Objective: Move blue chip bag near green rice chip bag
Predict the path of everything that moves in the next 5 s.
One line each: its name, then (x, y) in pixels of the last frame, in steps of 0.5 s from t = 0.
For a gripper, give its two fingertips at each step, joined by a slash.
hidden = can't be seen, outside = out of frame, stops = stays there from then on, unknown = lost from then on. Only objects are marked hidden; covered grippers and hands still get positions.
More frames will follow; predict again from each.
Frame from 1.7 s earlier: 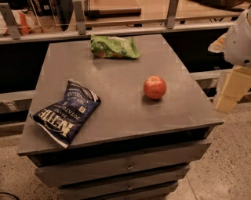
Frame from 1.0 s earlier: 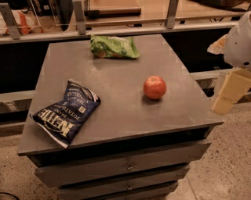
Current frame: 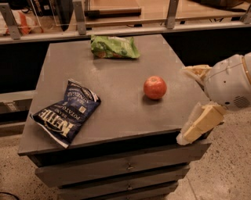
robot gripper: (180, 141)/(182, 70) (169, 147)/(173, 76) (158, 152)/(164, 81) (144, 154)/(153, 85) (125, 149)/(139, 85) (110, 146)/(126, 84) (99, 143)/(115, 84) (89, 141)/(107, 84) (81, 137)/(100, 82) (77, 135)/(97, 82) (75, 135)/(97, 84)

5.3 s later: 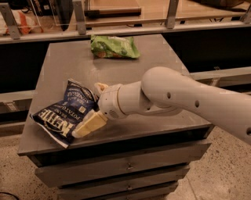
blue chip bag: (66, 113) (62, 114) (51, 118) (46, 119) (44, 120) stops
robot gripper: (74, 135)/(96, 85) (73, 131)/(89, 92) (72, 130)/(83, 100) (72, 128)/(80, 105) (72, 127)/(80, 105) (71, 125)/(81, 103) (72, 126)/(89, 90) (73, 127)/(99, 80) (68, 128)/(99, 78) (60, 129)/(94, 79) (53, 131)/(91, 82)

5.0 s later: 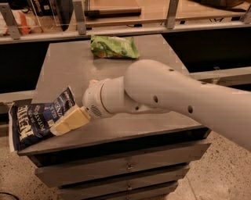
blue chip bag: (44, 120) (44, 120) (43, 120) (42, 120) (40, 120) (41, 118) (44, 115) (49, 121) (70, 125) (95, 124) (124, 115)
robot gripper: (53, 131)/(91, 82) (50, 132)/(88, 85) (51, 129)/(81, 90) (52, 124)/(72, 97) (56, 119)/(68, 101) (60, 114)/(68, 102) (64, 109)/(70, 99) (73, 113)/(79, 102) (93, 118)/(101, 106) (118, 121)/(126, 109) (143, 114)/(153, 104)

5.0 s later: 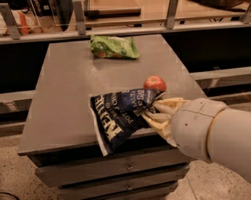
blue chip bag: (124, 115) (128, 109) (134, 102) (158, 83) (183, 64) (190, 67) (187, 63) (179, 44) (177, 38) (174, 31) (171, 25)
robot gripper: (143, 114)/(153, 104) (145, 109)/(156, 99) (150, 103)/(161, 94) (172, 86)/(183, 76) (194, 68)/(206, 59) (200, 71)/(211, 63) (198, 66)/(208, 59) (190, 47)/(199, 40) (187, 40)/(196, 34) (184, 33)/(193, 28) (180, 28)/(190, 23)

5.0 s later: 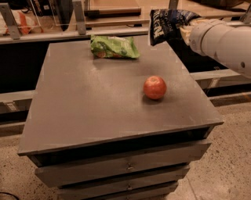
blue chip bag: (171, 25) (165, 28) (158, 33) (150, 38) (145, 41) (142, 43) (140, 44) (145, 47) (147, 48) stops
robot gripper: (180, 28)/(190, 23) (173, 29)/(182, 24) (166, 33)/(175, 27) (158, 37)/(167, 31) (152, 40)/(161, 34) (148, 42)/(157, 36) (146, 43)/(155, 37) (137, 50)/(159, 36) (138, 51)/(166, 35) (146, 49)/(176, 34) (156, 48)/(187, 33)

